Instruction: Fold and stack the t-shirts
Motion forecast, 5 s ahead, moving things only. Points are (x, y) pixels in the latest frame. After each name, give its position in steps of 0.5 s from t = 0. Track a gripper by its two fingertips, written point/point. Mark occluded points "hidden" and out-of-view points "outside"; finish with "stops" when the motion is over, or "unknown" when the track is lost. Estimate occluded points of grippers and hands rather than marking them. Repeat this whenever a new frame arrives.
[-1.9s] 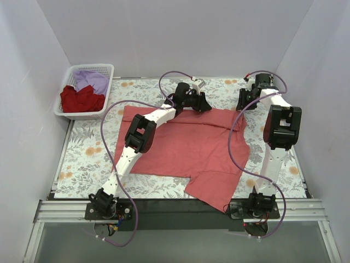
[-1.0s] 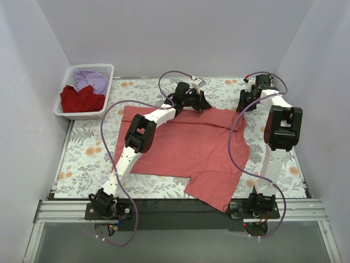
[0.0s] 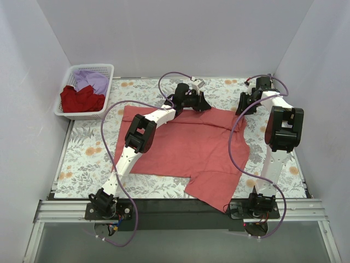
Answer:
robot's left gripper: (211, 107)/(212, 108) (208, 113)/(209, 113) (207, 113)/(208, 113) (201, 134)/(202, 134) (186, 121)/(188, 122) (142, 111)/(146, 111) (135, 120)/(139, 120) (141, 115)/(144, 115) (143, 108)/(147, 108) (143, 109)/(146, 109) (141, 112)/(145, 112)
robot's right gripper: (236, 114)/(240, 114) (239, 108)/(239, 108) (237, 122)/(237, 122) (236, 131)/(236, 131) (236, 131)/(240, 130) (231, 122)/(234, 121) (237, 123)/(240, 123) (234, 114)/(237, 112) (224, 127)/(226, 126) (225, 138)/(227, 137) (224, 132)/(226, 131)

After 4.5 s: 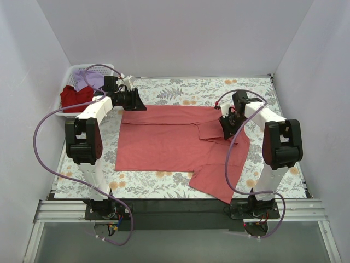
salmon pink t-shirt: (187, 144) (187, 144) (187, 142) (187, 138) stops
robot's left gripper: (143, 109)/(146, 109) (141, 112)/(144, 112) (136, 119)/(140, 119) (135, 112)/(143, 111) (124, 115)/(133, 119) (126, 136)/(134, 140) (123, 137)/(132, 141) (118, 146)/(123, 150) (119, 159)/(119, 165) (121, 162)/(120, 168) (121, 161)/(121, 163)
robot's right gripper: (225, 139)/(227, 138) (225, 130)/(226, 129) (232, 122)/(234, 121) (228, 112)/(237, 107) (230, 144)/(236, 133) (233, 177)/(236, 170) (233, 176)/(235, 169) (234, 172)/(234, 172) stops

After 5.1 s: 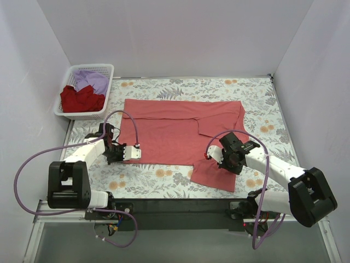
salmon pink t-shirt: (187, 137) (185, 135) (184, 134) (183, 128) (182, 126) (182, 125) stops
robot's left gripper: (121, 161)/(121, 162) (118, 161)/(118, 162) (120, 149)/(120, 149) (120, 137)/(120, 137) (121, 131)/(121, 131) (121, 129)/(121, 129) (121, 125)/(122, 126) (122, 122)/(122, 122) (122, 124)/(123, 125) (122, 126)/(123, 127) (121, 123)/(123, 127)
robot's right gripper: (233, 171)/(233, 171) (234, 169)/(234, 169) (235, 148)/(235, 148) (234, 132)/(234, 132) (231, 123)/(231, 123) (231, 120)/(231, 120) (231, 119)/(231, 119) (231, 117)/(231, 117) (231, 117)/(231, 117) (229, 113)/(229, 113) (229, 112)/(231, 108)

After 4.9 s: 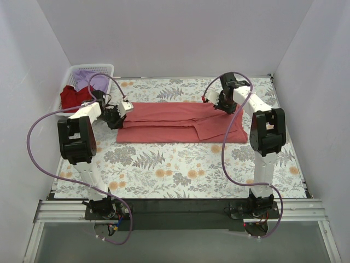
salmon pink t-shirt: (182, 123) (182, 123) (182, 123) (182, 123) (184, 127) (185, 130) stops
robot's left gripper: (122, 126)/(123, 127) (113, 120)/(121, 124) (116, 136)/(124, 136) (119, 140)/(122, 139) (119, 146)/(120, 146) (147, 121)/(152, 124) (198, 147)/(205, 149) (204, 149)/(212, 148) (204, 149)/(212, 148) (204, 149)/(212, 147) (209, 147)/(210, 146)
robot's right gripper: (229, 113)/(229, 113) (245, 117)/(249, 113) (241, 137)/(245, 135) (242, 140)/(242, 140) (250, 149)/(250, 149) (246, 132)/(251, 130) (238, 143)/(242, 143) (239, 143)/(244, 143) (239, 139)/(243, 139) (240, 139)/(240, 139) (239, 127)/(239, 127)

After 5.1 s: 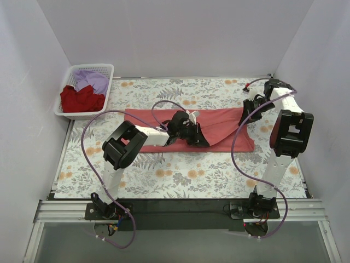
salmon pink t-shirt: (185, 130) (185, 130) (185, 130) (185, 130) (185, 130) (185, 128) (182, 120) (186, 125) (195, 145) (197, 151) (192, 144)
robot's left gripper: (209, 145)/(209, 145) (203, 123)/(203, 123) (201, 129)/(201, 129) (195, 136)/(197, 135) (186, 125)/(188, 126) (166, 124)/(169, 125) (151, 132)/(152, 134) (156, 143)/(157, 145) (202, 189)/(202, 191) (184, 126)/(185, 127) (172, 116)/(174, 115)
robot's right gripper: (239, 125)/(239, 125) (235, 119)/(235, 119) (235, 129)/(235, 129) (236, 133)/(240, 133) (233, 126)/(235, 125) (230, 131)/(231, 131) (218, 92)/(221, 89) (229, 76)/(234, 73) (232, 108)/(235, 106) (214, 116)/(216, 116) (198, 120)/(200, 120)

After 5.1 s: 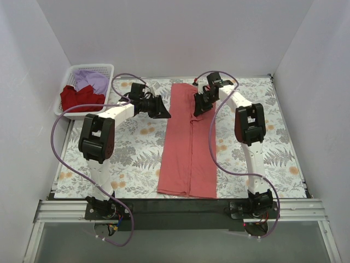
salmon pink t-shirt: (190, 142) (191, 139) (191, 137) (189, 135) (189, 134) (189, 134) (189, 134) (189, 134) (189, 134) (189, 134) (189, 129)
robot's left gripper: (169, 117)/(171, 116) (172, 110)/(174, 109) (176, 111)/(178, 110) (172, 108)/(174, 107) (171, 106)/(175, 104) (159, 89)/(167, 98) (164, 180)/(162, 195) (167, 177)/(166, 191) (168, 175)/(167, 187) (168, 178)/(167, 185) (168, 180)/(168, 181)
robot's right gripper: (195, 116)/(197, 115) (202, 105)/(205, 103) (209, 106)/(211, 105) (207, 99)/(210, 98) (203, 96)/(210, 93) (214, 80)/(226, 67) (213, 175)/(215, 165) (211, 187)/(210, 176) (211, 187)/(210, 178) (208, 180)/(208, 180) (210, 181)/(210, 180)

